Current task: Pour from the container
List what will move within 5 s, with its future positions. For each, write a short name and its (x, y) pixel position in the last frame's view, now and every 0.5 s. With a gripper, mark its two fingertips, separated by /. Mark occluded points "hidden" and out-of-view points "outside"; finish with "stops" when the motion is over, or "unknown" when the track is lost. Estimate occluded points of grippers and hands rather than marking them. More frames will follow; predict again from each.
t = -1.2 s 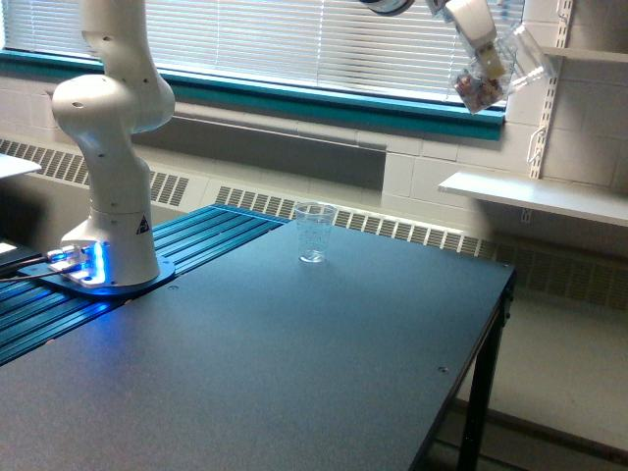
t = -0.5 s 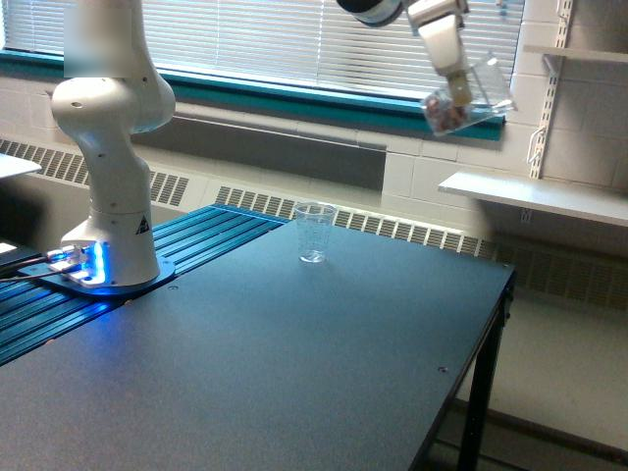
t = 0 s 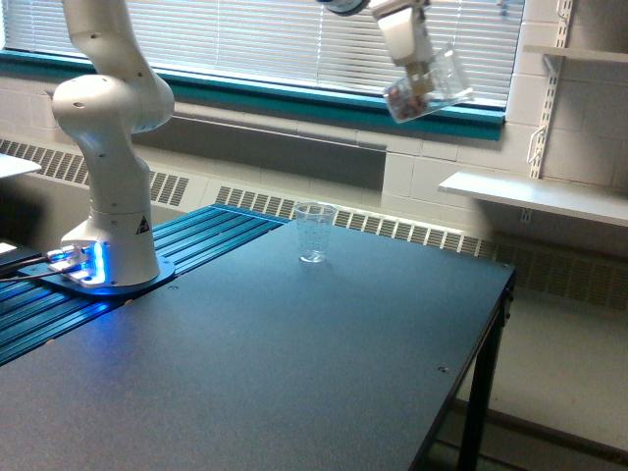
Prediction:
clear plastic container: (428, 87) (383, 99) (344, 108) (311, 119) (296, 130) (287, 147) (282, 162) (283, 167) (286, 170) (288, 173) (289, 176)
small colorful beads: (405, 103) (363, 111) (325, 118) (295, 128) (281, 137) (274, 152) (269, 166) (272, 171) (275, 173) (280, 179) (296, 201)
gripper: (426, 95)/(427, 94) (383, 105)/(384, 105) (343, 113)/(344, 112) (312, 125)/(312, 124) (296, 134)/(296, 133) (287, 150)/(287, 149) (281, 165)/(281, 164) (283, 170)/(283, 169) (285, 171)/(285, 170) (286, 175)/(286, 174) (287, 178)/(287, 176)

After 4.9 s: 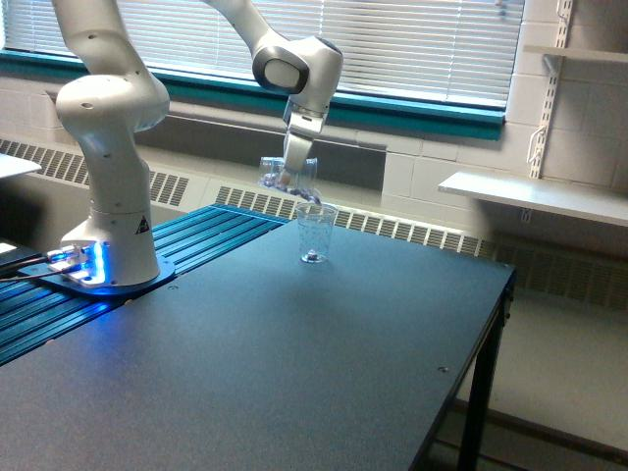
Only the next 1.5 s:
small colorful beads: (290, 190) (317, 242) (319, 246) (321, 249)

